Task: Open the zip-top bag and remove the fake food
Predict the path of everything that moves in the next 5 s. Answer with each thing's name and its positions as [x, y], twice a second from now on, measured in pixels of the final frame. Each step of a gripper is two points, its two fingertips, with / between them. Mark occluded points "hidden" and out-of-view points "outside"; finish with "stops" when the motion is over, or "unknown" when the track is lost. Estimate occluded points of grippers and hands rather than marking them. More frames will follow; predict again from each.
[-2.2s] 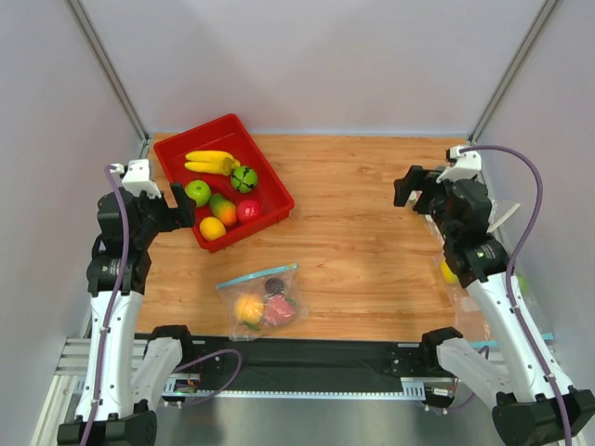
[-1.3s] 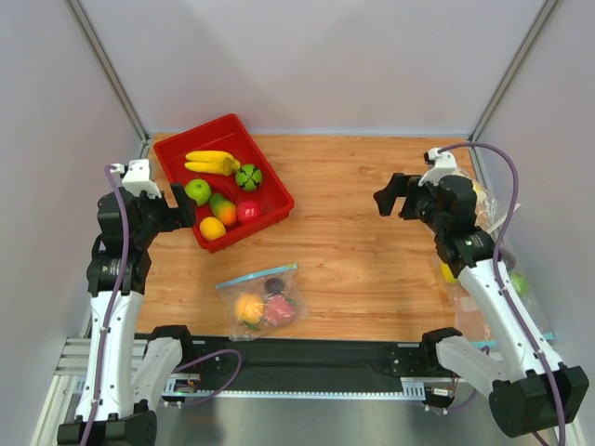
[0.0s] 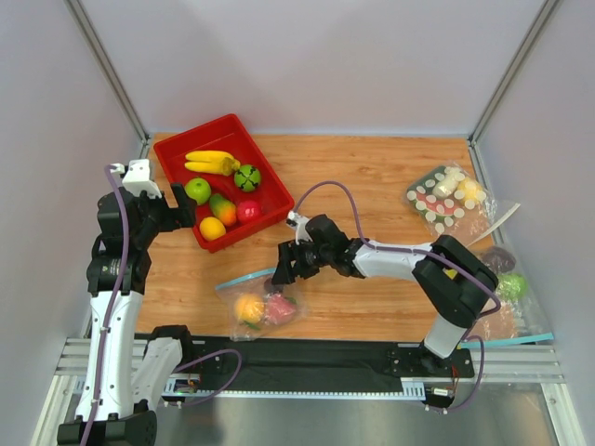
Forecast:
clear zip-top bag with blue seal: [262, 301] [255, 308] [252, 308] [252, 308] [252, 308] [251, 307] [261, 297] [292, 278] [300, 294] [298, 311] [298, 309]
dark purple fake plum: [274, 286] [264, 292] [261, 292] [259, 292] [259, 292] [259, 291] [271, 280] [304, 262] [308, 275] [300, 295] [299, 293]
yellow-orange fake fruit: [249, 308] [243, 318] [242, 320] [242, 320] [242, 320] [239, 319] [246, 308] [275, 289] [283, 306] [283, 324] [283, 322]
pink fake peach: [280, 310] [274, 315] [273, 313] [272, 311] [272, 311] [269, 312] [274, 303] [298, 284] [304, 296] [304, 308] [304, 307]
robot's left gripper: [160, 203]/[194, 201] [161, 203]/[195, 201] [164, 202]/[198, 201] [166, 202]/[199, 201] [167, 202]/[200, 201] [167, 202]/[200, 201] [179, 201]/[211, 202] [240, 207]/[263, 217] [291, 225]/[300, 246] [315, 244]/[321, 263] [319, 258]/[318, 269]
robot's right gripper: [273, 280]/[289, 274] [275, 277]/[275, 276] [272, 271]/[272, 271] [280, 287]/[296, 277] [283, 308]/[297, 299] [280, 310]/[285, 307] [283, 296]/[283, 296] [308, 284]/[308, 283] [312, 293]/[312, 293] [313, 301]/[313, 300] [313, 301]/[313, 301]

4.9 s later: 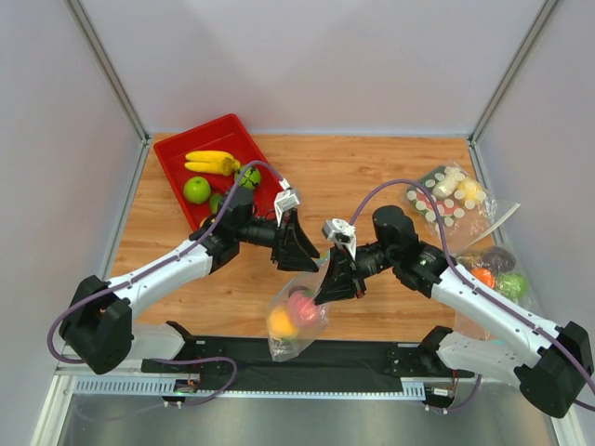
clear zip-top bag with blue seal: [298, 309] [295, 299] [280, 270] [275, 273] [275, 274] [275, 274] [276, 274] [279, 274] [281, 281] [282, 292] [284, 298]
dark purple fake plum: [299, 294] [295, 285] [281, 262] [276, 266] [277, 268] [277, 269] [278, 268] [279, 268] [280, 274] [280, 283] [281, 289]
yellow-orange fake fruit: [283, 322] [280, 311] [271, 279] [266, 286] [264, 288] [265, 289] [266, 289] [268, 288] [272, 296] [275, 306] [277, 314]
pink fake peach: [304, 308] [302, 298] [295, 273] [293, 281] [293, 285] [294, 285] [295, 285] [296, 284] [299, 289] [303, 297] [306, 303]
robot's left gripper: [319, 256]/[319, 269] [313, 266]/[313, 266] [298, 252]/[298, 252] [293, 255]/[293, 255] [289, 251]/[289, 251] [288, 251]/[288, 251] [291, 253]/[291, 253] [290, 251]/[294, 255] [283, 243]/[293, 258] [292, 256]/[297, 272] [291, 254]/[296, 269]
robot's right gripper: [313, 301]/[313, 301] [312, 294]/[312, 294] [310, 274]/[310, 274] [309, 277]/[317, 266] [304, 260]/[316, 244] [292, 261]/[301, 245] [288, 263]/[296, 249] [288, 259]/[288, 259] [290, 269]/[290, 269] [293, 278]/[293, 278] [296, 284]/[296, 284]

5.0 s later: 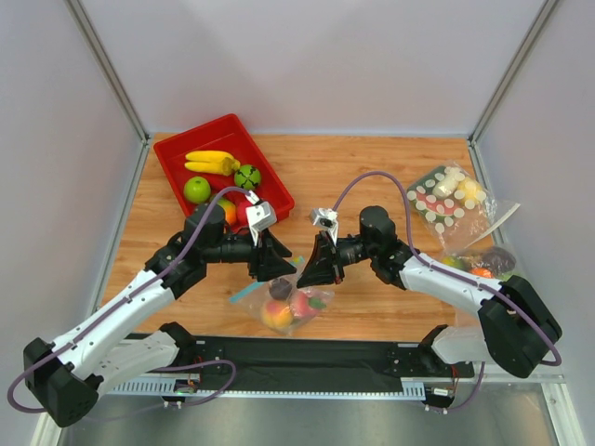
clear zip-top bag with blue seal: [284, 298] [284, 301] [284, 302] [281, 302] [274, 301] [272, 301] [271, 302] [275, 300] [282, 295] [286, 287] [298, 276]
dark purple fake plum: [281, 289] [281, 292] [281, 294] [278, 295] [272, 295] [271, 295] [271, 295] [274, 294] [281, 290] [288, 283] [298, 269]
yellow-orange fake fruit: [277, 314] [278, 317] [277, 318] [273, 316] [266, 311] [264, 309] [264, 310] [268, 311] [274, 308] [278, 303] [289, 294]
pink fake peach: [306, 303] [307, 306] [307, 306] [303, 305] [296, 301] [294, 300] [294, 300] [297, 298] [302, 292] [305, 282] [313, 270]
robot's left gripper: [292, 254]/[296, 269] [296, 255]/[299, 270] [300, 263]/[301, 266] [297, 269]/[297, 269] [292, 280]/[292, 280] stops
robot's right gripper: [296, 284]/[295, 283] [297, 286]/[296, 286] [296, 287]/[296, 287] [299, 291]/[296, 281] [306, 280]/[306, 260] [290, 283]/[293, 266] [288, 282]/[288, 282] [291, 279]/[291, 279] [298, 270]/[298, 270] [310, 256]/[310, 256] [322, 241]/[322, 241]

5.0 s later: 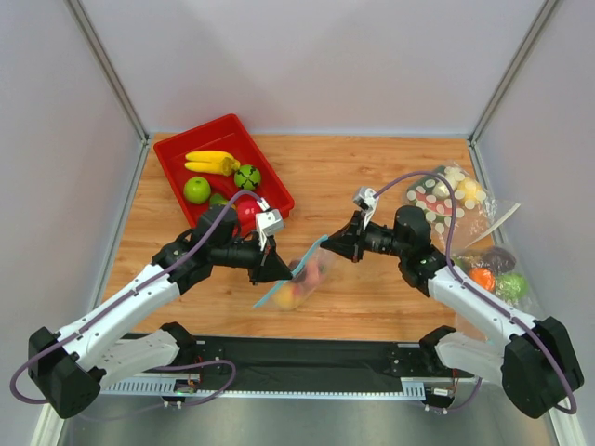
clear zip-top bag with blue seal: [297, 277] [306, 270] [316, 263] [322, 257] [326, 249] [332, 248] [333, 243] [334, 244] stops
dark purple fake plum: [297, 269] [305, 263] [314, 258] [319, 253] [322, 243] [329, 243] stops
yellow-orange fake fruit: [288, 295] [296, 290] [306, 283] [312, 277] [314, 266] [318, 262] [321, 260] stops
pink fake peach: [312, 270] [317, 267] [325, 262] [330, 257] [333, 247] [340, 246] [338, 244] [341, 246] [341, 247] [342, 244] [341, 241]
robot's left gripper: [292, 276]/[292, 276] [292, 276]/[292, 277] [292, 277]/[292, 278] [292, 278]/[293, 278] [300, 264]/[300, 264] [303, 257]/[303, 257] [306, 254]/[306, 254] [308, 258]/[308, 258] [314, 260]/[314, 260] [319, 243]/[333, 254] [327, 238]/[342, 250]
robot's right gripper: [321, 242]/[321, 242] [329, 233]/[329, 233] [340, 224]/[340, 224] [345, 222]/[345, 222] [340, 225]/[353, 221] [352, 232]/[370, 232] [348, 244]/[366, 245] [347, 237]/[364, 240] [342, 238]/[354, 241] [345, 241]/[345, 241] [345, 239]/[345, 239]

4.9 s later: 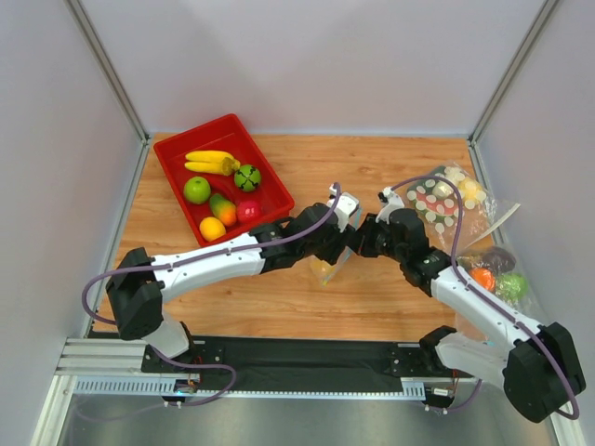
clear zip-top bag with blue seal: [337, 247] [337, 247] [334, 241] [331, 246] [326, 248] [326, 249] [324, 253] [323, 254] [323, 257] stops
dark purple fake plum: [328, 242] [328, 241] [323, 236] [321, 241] [318, 244] [318, 245] [317, 247] [317, 248] [318, 250] [319, 251] [321, 254]
yellow-orange fake fruit: [324, 262] [328, 260] [331, 257] [328, 264] [324, 268] [324, 268] [321, 268] [321, 269] [320, 272] [318, 275] [322, 279]
pink fake peach: [341, 242] [341, 240] [338, 231] [336, 238] [331, 241] [331, 242] [329, 244] [329, 247] [329, 252] [329, 257] [331, 258]
robot's left gripper: [329, 237]/[344, 248] [329, 241]/[329, 241] [306, 233]/[306, 233] [299, 241]/[299, 241] [306, 226]/[317, 235] [328, 239]/[334, 245] [318, 234]/[330, 245] [313, 232]/[333, 249] [312, 238]/[331, 252] [317, 245]/[328, 253] [317, 249]/[328, 257]
robot's right gripper: [344, 240]/[344, 240] [346, 240]/[346, 240] [354, 235]/[354, 235] [349, 241]/[349, 241] [338, 245]/[338, 244] [336, 245]/[336, 245] [335, 247]/[335, 246] [334, 247]/[334, 247] [332, 251]/[332, 251] stops

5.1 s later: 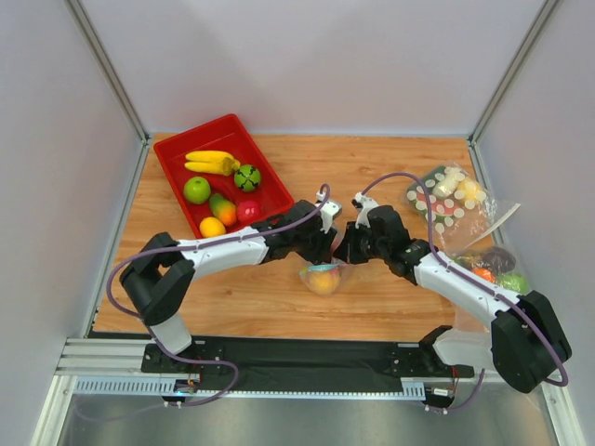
clear zip-top bag with blue seal: [325, 261] [325, 258] [326, 257] [326, 256] [326, 256] [326, 256] [326, 256] [329, 255] [333, 253] [339, 258] [341, 261]
dark purple fake plum: [322, 255] [320, 253] [309, 233] [263, 189] [265, 189] [269, 202] stops
yellow-orange fake fruit: [323, 280] [323, 280] [323, 280] [323, 280] [323, 280] [323, 280] [323, 280] [325, 276] [329, 274] [334, 274] [338, 276]
pink fake peach: [332, 257] [334, 253] [336, 251] [338, 250] [338, 250] [338, 250] [338, 250] [340, 250] [341, 248] [345, 252] [347, 254]
robot's left gripper: [317, 248]/[328, 256] [315, 246]/[326, 255] [304, 229]/[316, 237] [250, 179]/[264, 181] [256, 181]/[270, 183] [249, 184]/[277, 189] [285, 175]/[311, 189] [323, 230]/[335, 241] [326, 253]/[338, 262] [327, 261]/[346, 276] [331, 259]/[352, 274]
robot's right gripper: [335, 253]/[335, 253] [336, 252]/[336, 252] [336, 252]/[336, 252] [336, 251]/[336, 251] [336, 252]/[337, 252] [336, 252]/[337, 252] [337, 251]/[337, 251] [339, 251]/[339, 251] [343, 251]/[343, 251] [348, 256]/[348, 256] [351, 262]/[351, 262]

